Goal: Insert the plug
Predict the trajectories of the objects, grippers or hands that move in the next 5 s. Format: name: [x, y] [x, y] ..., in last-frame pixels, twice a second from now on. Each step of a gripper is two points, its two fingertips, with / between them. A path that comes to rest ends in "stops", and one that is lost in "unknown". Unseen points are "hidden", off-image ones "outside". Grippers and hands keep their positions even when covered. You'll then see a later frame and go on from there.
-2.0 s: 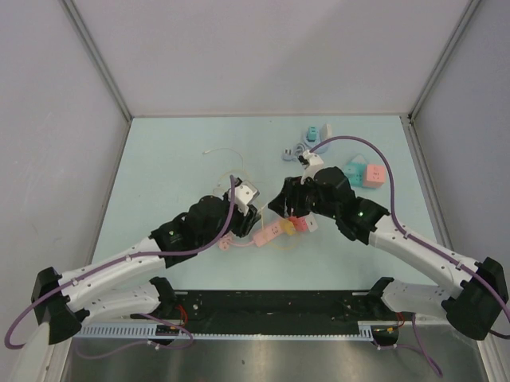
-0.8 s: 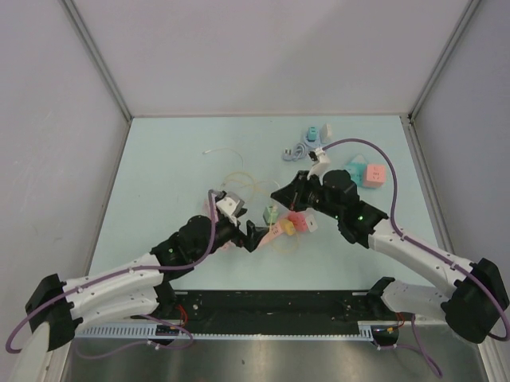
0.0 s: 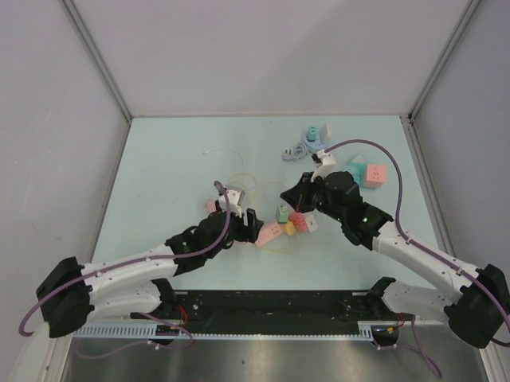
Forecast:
green plug: [282, 213] [286, 216] [285, 218] [280, 220] [280, 220] [280, 222] hidden [281, 225] [274, 228] hidden hidden
robot's left gripper: [243, 215]/[262, 221] [236, 211]/[236, 211] [204, 232]/[220, 231] [245, 221]/[265, 235] [264, 216]/[285, 235] [270, 215]/[286, 226] [279, 221]/[286, 225] [280, 223]/[287, 229] [275, 225]/[281, 232] [274, 230]/[280, 237] [272, 232]/[278, 239]
robot's right gripper: [283, 194]/[283, 194] [287, 196]/[287, 196] [285, 197]/[285, 197] [280, 200]/[280, 200] [279, 200]/[279, 200] [279, 200]/[279, 200] [279, 200]/[279, 200] [275, 203]/[290, 200] [276, 220]/[290, 213] [271, 227]/[283, 221] [271, 230]/[279, 226]

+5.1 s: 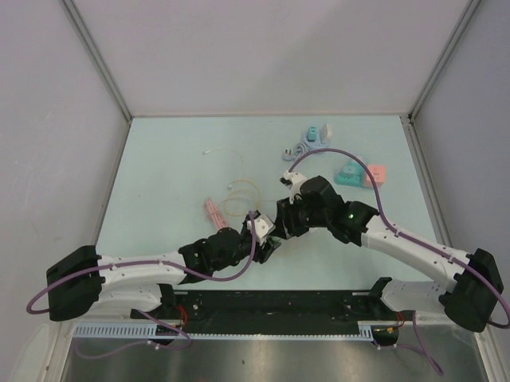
pink power strip: hidden hidden [282, 227] [281, 224] [280, 222] [279, 217] [279, 215] stops
robot's left gripper: [269, 227]/[280, 242] [256, 228]/[271, 246] [255, 227]/[268, 244] [257, 229]/[267, 241] [258, 226]/[268, 235] [259, 222]/[269, 230] [260, 219]/[269, 227] [263, 217]/[271, 224] stops
robot's right gripper: [271, 231]/[280, 227] [293, 207]/[302, 204] [297, 207]/[306, 204] [291, 206]/[300, 203] [275, 216]/[283, 211] [271, 214]/[280, 209] [271, 208]/[279, 202] [273, 208]/[281, 202] [280, 208]/[288, 203] stops

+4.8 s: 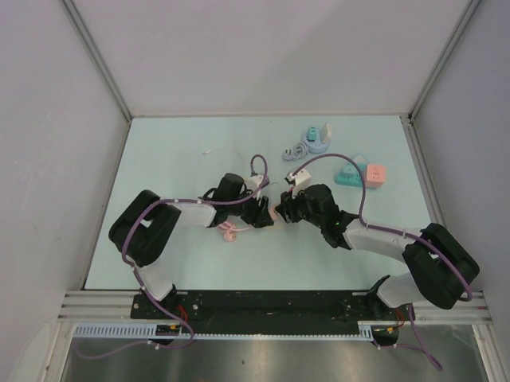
robot's left gripper: [264, 217]/[273, 223] [256, 218]/[272, 224] [247, 212]/[268, 216] [242, 205]/[264, 209] [241, 205]/[263, 209] [240, 208]/[262, 212] [243, 209]/[265, 213] [244, 206]/[266, 211] [237, 213]/[259, 217] [240, 215]/[262, 219] [242, 213]/[264, 217]

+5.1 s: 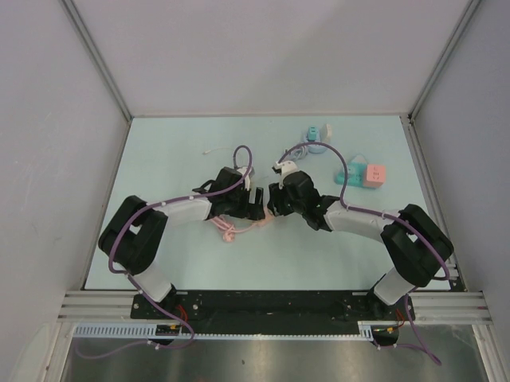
green plug: hidden hidden hidden hidden hidden hidden hidden [274, 215] [275, 216] [279, 226] [280, 230]
yellow plug: hidden hidden hidden hidden hidden hidden hidden [284, 207] [284, 208] [288, 218] [290, 223]
red plug: hidden hidden hidden hidden hidden hidden hidden [292, 202] [292, 203] [298, 213] [300, 218]
white plug: hidden hidden hidden hidden hidden hidden hidden hidden [304, 203] [309, 213] [311, 218]
robot's left gripper: [242, 213]/[264, 217] [243, 212]/[265, 217] [245, 211]/[266, 216] [245, 211]/[266, 216] [245, 211]/[266, 217] [245, 211]/[266, 217] [244, 211]/[265, 217] [241, 213]/[263, 218] [217, 205]/[241, 208] [160, 183]/[189, 178] [101, 199]/[129, 190]
robot's right gripper: [270, 207]/[279, 203] [269, 213]/[278, 209] [270, 227]/[285, 220] [272, 219]/[287, 212] [268, 217]/[285, 206] [264, 217]/[280, 206] [262, 219]/[277, 208] [262, 211]/[280, 199] [302, 177]/[327, 173] [362, 158]/[392, 165] [398, 170]/[432, 180]

